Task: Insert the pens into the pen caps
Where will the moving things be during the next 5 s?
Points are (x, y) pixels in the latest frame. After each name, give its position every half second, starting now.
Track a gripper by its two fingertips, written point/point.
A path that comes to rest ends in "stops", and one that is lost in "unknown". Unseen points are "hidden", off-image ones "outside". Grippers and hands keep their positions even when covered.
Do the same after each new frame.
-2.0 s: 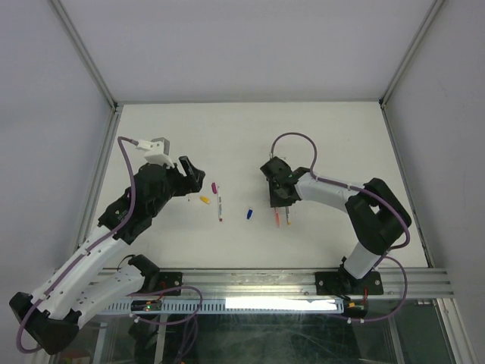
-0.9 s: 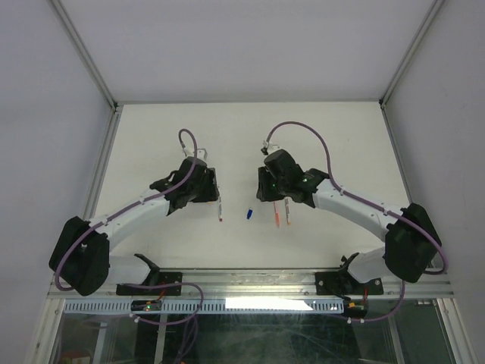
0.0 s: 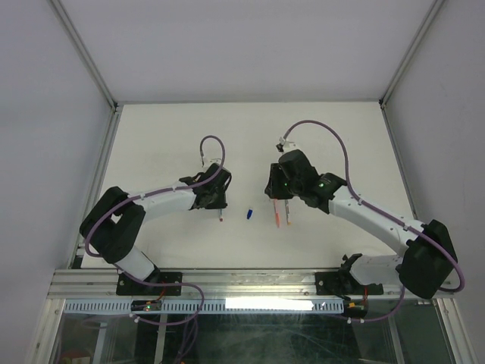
white pen with magenta end: (220, 204) (221, 204) (237, 185) (242, 187) (242, 186) (238, 184) (212, 180) (193, 180) (184, 180) stops
robot's left gripper: (219, 205)/(224, 205) (222, 204)/(223, 204) (236, 186)/(237, 186) (241, 188)/(243, 189) (241, 190)/(246, 191) (242, 191)/(244, 192) (217, 185)/(219, 186) (199, 186)/(201, 186) (191, 187)/(193, 187) stops
robot's right gripper: (267, 190)/(272, 190) (269, 185)/(274, 185) (248, 181)/(254, 182) (239, 180)/(245, 182) (240, 179)/(241, 179) (235, 176)/(237, 177) (237, 169)/(245, 169) (216, 174)/(224, 172) (210, 178)/(217, 176) (212, 186)/(219, 184) (213, 187)/(217, 185)

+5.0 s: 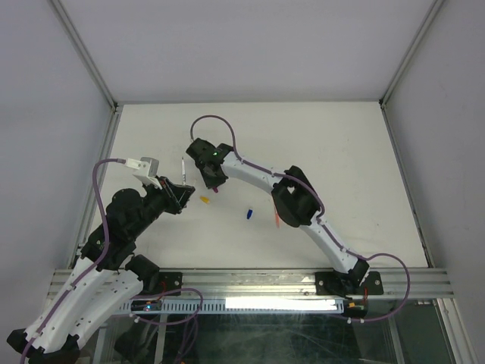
white pen with magenta end: (184, 180) (197, 180) (212, 180) (220, 180) (225, 180) stops
magenta pen cap: (214, 188) (227, 185) (242, 182) (245, 171) (242, 155) (238, 142) (237, 144) (235, 147) (233, 149) (230, 154) (229, 156)
robot's left gripper: (191, 187)/(193, 187) (191, 186)/(193, 187) (213, 187)/(215, 187) (232, 183)/(233, 184) (237, 186)/(238, 187) (237, 187)/(238, 188) (237, 187)/(238, 188) (236, 186)/(238, 187) (236, 185)/(237, 187) (235, 184)/(236, 185) (233, 179)/(234, 180)
robot's right gripper: (213, 187)/(216, 185) (225, 192)/(226, 191) (244, 184)/(245, 183) (249, 151)/(250, 151) (242, 136)/(243, 136) (239, 138)/(239, 138) (237, 140)/(238, 140) (236, 142)/(236, 142) (234, 145)/(235, 144) (230, 150)/(231, 150) (225, 160)/(228, 159)

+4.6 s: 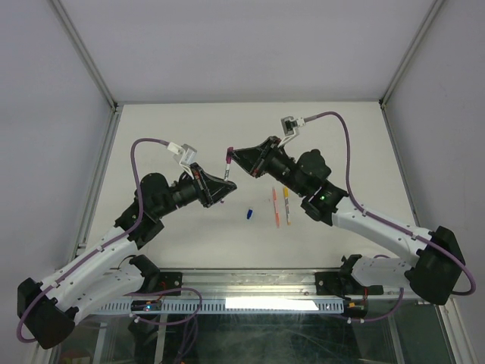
white pen with magenta end: (227, 177) (227, 178) (227, 179) (228, 179) (228, 177) (227, 179) (226, 185) (225, 183) (220, 163) stops
magenta pen cap: (229, 155) (229, 156) (230, 158) (231, 159) (231, 157) (231, 157) (232, 165) (230, 162) (223, 140) (217, 136) (221, 136)
robot's left gripper: (234, 183)/(235, 184) (232, 179)/(234, 180) (234, 182)/(236, 183) (236, 185)/(237, 187) (236, 183)/(237, 184) (234, 180)/(236, 181) (233, 188)/(235, 189) (232, 189)/(233, 190) (230, 167)/(232, 168) (227, 163)/(228, 165) (226, 162)/(231, 166)
robot's right gripper: (229, 152)/(230, 152) (225, 163)/(228, 162) (230, 148)/(234, 148) (223, 148)/(232, 147) (226, 151)/(226, 151) (224, 151)/(225, 151) (224, 160)/(225, 160) (224, 159)/(225, 159) (222, 146)/(227, 144) (214, 155)/(219, 152) (217, 154)/(217, 154)

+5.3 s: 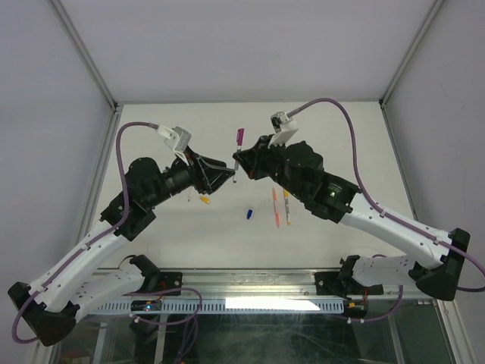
white pen with magenta end: (237, 158) (267, 187) (265, 206) (264, 211) stops
magenta pen cap: (240, 136) (267, 168) hidden hidden hidden hidden (263, 195) stops
robot's left gripper: (225, 163)/(234, 169) (213, 173)/(228, 177) (205, 176)/(222, 179) (201, 177)/(219, 180) (199, 178)/(217, 180) (197, 179)/(215, 180) (191, 185)/(209, 183) (182, 185)/(195, 183) (186, 194)/(195, 194) (190, 194)/(192, 193) (197, 185)/(199, 185)
robot's right gripper: (237, 153)/(237, 153) (267, 184)/(267, 184) (264, 203)/(264, 203) (264, 209)/(265, 208) (263, 208)/(267, 207) (263, 204)/(269, 204) (262, 191)/(270, 190) (263, 195)/(269, 194) (263, 196)/(270, 195) (263, 195)/(270, 194) (259, 189)/(266, 187)

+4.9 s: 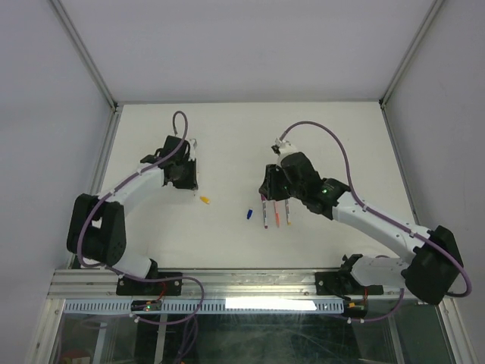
thin white pen: (195, 182) (229, 190) (238, 196) (239, 202) (244, 203) (241, 193) (238, 183) (235, 175) (232, 166) (226, 163) (219, 165)
robot's left gripper: (195, 188)/(197, 188) (228, 192)/(229, 192) (238, 205)/(239, 206) (238, 206)/(239, 208) (236, 206)/(241, 212) (218, 173)/(234, 185) (215, 157)/(230, 165) (226, 157)/(234, 160) (234, 159)/(238, 161) (236, 159)/(237, 160) (223, 163)/(224, 163)
robot's right gripper: (260, 190)/(267, 188) (245, 198)/(250, 187) (246, 204)/(243, 190) (248, 205)/(243, 195) (246, 200)/(245, 199) (244, 201)/(244, 201) (233, 180)/(233, 180) (227, 173)/(227, 172) (227, 169)/(228, 169) (227, 168)/(229, 166) (232, 185)/(238, 181)

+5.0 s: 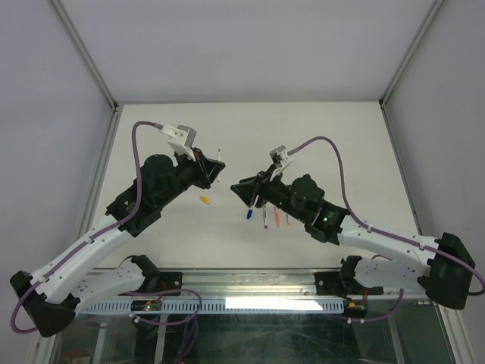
thin white pen: (219, 165) (194, 170) (177, 176) (176, 179) (176, 179) (175, 174) (175, 172) (174, 172) (173, 173) (174, 173) (177, 174)
yellow pen cap: (205, 199) (205, 199) hidden hidden hidden hidden (222, 204) hidden hidden hidden hidden
robot's left gripper: (222, 163)/(224, 163) (196, 167)/(198, 167) (180, 172)/(182, 172) (179, 176)/(181, 176) (178, 176)/(180, 176) (173, 171)/(175, 171) (179, 168)/(181, 169) (178, 168)/(179, 169) (177, 170)/(178, 170) (177, 170)/(179, 170) (181, 170)/(183, 171)
robot's right gripper: (232, 185)/(239, 181) (223, 197)/(237, 190) (199, 200)/(210, 193) (201, 204)/(209, 197) (207, 202)/(208, 202) (225, 206)/(225, 206) (227, 213)/(227, 212) (238, 225)/(238, 225) (244, 233)/(240, 229) (244, 240)/(240, 232) (228, 245)/(230, 235)

